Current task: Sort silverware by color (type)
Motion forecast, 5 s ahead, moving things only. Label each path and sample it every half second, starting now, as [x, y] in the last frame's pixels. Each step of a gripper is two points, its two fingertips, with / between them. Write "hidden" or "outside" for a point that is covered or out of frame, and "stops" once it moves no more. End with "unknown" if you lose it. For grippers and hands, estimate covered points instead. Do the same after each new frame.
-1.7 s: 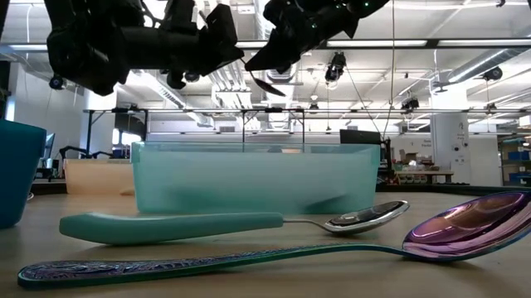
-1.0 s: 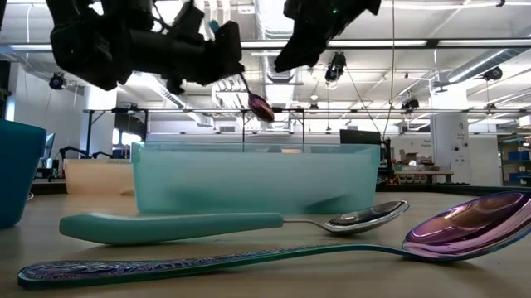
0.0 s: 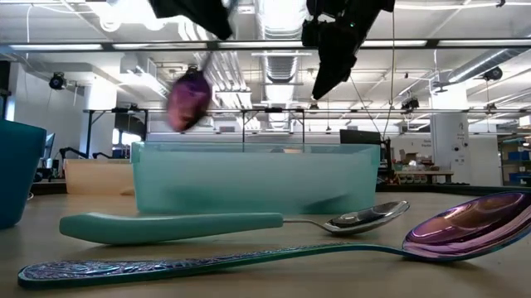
steel spoon with mint green handle: [228, 223] [228, 223] [228, 223] [228, 223] [228, 223] [228, 223] [228, 223] [228, 223] [228, 223] [228, 223] [230, 176]
robot's left gripper: [233, 36]/[233, 36] [12, 20]/[12, 20] outside outside outside outside outside outside outside outside outside
robot's right gripper: [315, 93]/[316, 97] [320, 80]/[316, 86] [351, 54]/[337, 69] [376, 50]/[357, 75] [378, 97]/[357, 119] [335, 161]/[315, 171] [306, 186]/[290, 189] [315, 194]/[300, 190] [306, 188]/[292, 181] [284, 241]/[275, 227] [303, 246]/[301, 244]

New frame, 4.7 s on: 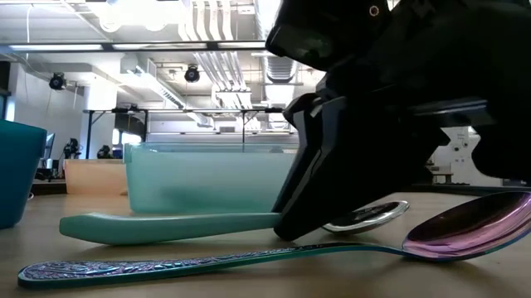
steel spoon with mint green handle: [228, 223] [231, 145] [235, 66] [236, 18] hidden [264, 2] [252, 3] [244, 5] [241, 6] [239, 7] [230, 23]
robot's right gripper: [298, 251]/[291, 242] [305, 203]/[303, 202] [275, 82]/[275, 82] [235, 2]/[235, 3] outside outside outside outside outside outside [236, 0]/[237, 6]

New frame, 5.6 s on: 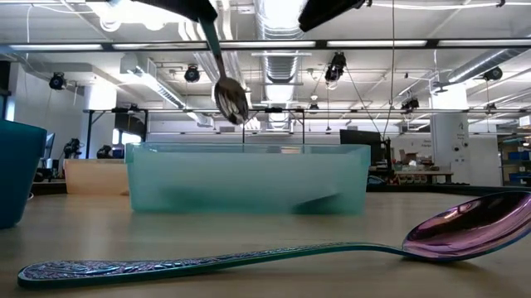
steel spoon with mint green handle: [215, 48] [240, 65] [265, 82] [276, 97] [250, 177] [239, 200] [235, 203] stops
robot's left gripper: [211, 16]/[213, 15] [228, 71]/[230, 70] [261, 60]/[264, 59] [275, 79]/[279, 77] [269, 87]/[277, 85] [211, 112]/[221, 112] [65, 129]/[76, 137] [19, 150]/[36, 157] outside/[13, 179] outside outside/[2, 201]
robot's right gripper: [304, 27]/[304, 32] [342, 57]/[340, 57] [348, 63]/[344, 62] stops

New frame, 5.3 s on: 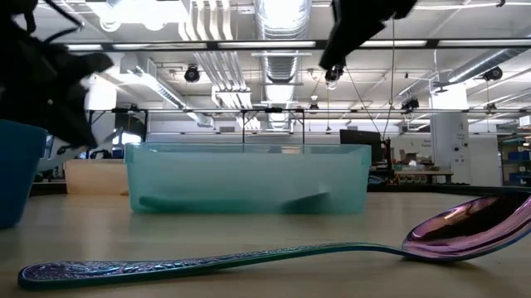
small spoon with gray handle: [78, 151] [153, 54] [186, 28] [208, 20] [230, 12] [231, 18] [232, 25] [234, 34] [237, 54] [230, 74] [211, 89]
robot's left gripper: [89, 149]/[90, 149] [168, 39]/[168, 38] [200, 9]/[201, 8] outside outside outside [227, 2]/outside [227, 16]/[242, 7] [191, 40]/[205, 36] [166, 41]/[179, 40] [169, 45]/[183, 42]
robot's right gripper: [326, 70]/[325, 69] [231, 20]/[235, 32] [224, 15]/[232, 32] [226, 23]/[234, 39] [226, 23]/[230, 32] [228, 30]/[229, 32] [229, 34]/[230, 36] [234, 51]/[235, 52] [242, 71]/[243, 72] [235, 99]/[236, 100] [210, 103]/[211, 104]

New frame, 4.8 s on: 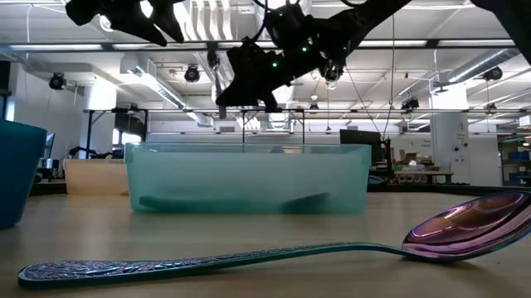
small spoon with gray handle: [217, 82] [201, 101] [187, 116] hidden hidden hidden hidden hidden hidden hidden hidden
robot's left gripper: [168, 43]/[182, 41] [168, 45]/[182, 42] [164, 44]/[177, 43] [163, 44]/[177, 43] [159, 49]/[172, 49] [159, 64]/[169, 66] [178, 76]/[182, 70] [158, 47]/[163, 29] [137, 22]/outside stops
robot's right gripper: [221, 102]/[222, 103] [192, 113]/[193, 114] [189, 131]/[191, 132] [189, 132]/[197, 136] [233, 102]/[235, 108] [292, 79]/[292, 90] [369, 50]/[354, 66] [385, 22]/[364, 43] [386, 147]/[364, 157] [398, 241]/[374, 240] [389, 286]/[375, 281]

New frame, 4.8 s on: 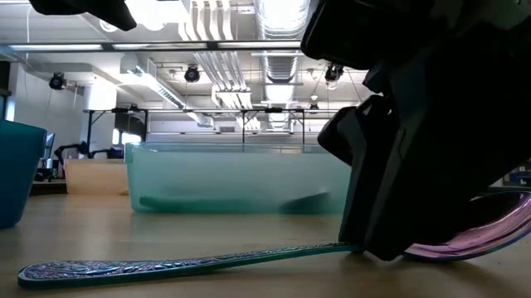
iridescent spoon with ornate handle: [286, 249] [303, 243] [382, 239] [384, 238] [385, 238] [387, 237] [362, 153] [336, 69] [314, 2] [309, 4] [305, 5]
robot's left gripper: [136, 21]/outside [136, 21]/outside [136, 20]/outside [136, 21]/outside [136, 22]/outside [137, 20]/outside [166, 2]/outside outside outside outside outside
robot's right gripper: [397, 287]/[372, 279] outside [447, 254]/[445, 253] outside outside outside [361, 134]/[361, 134] [298, 25]/[298, 26] outside outside outside

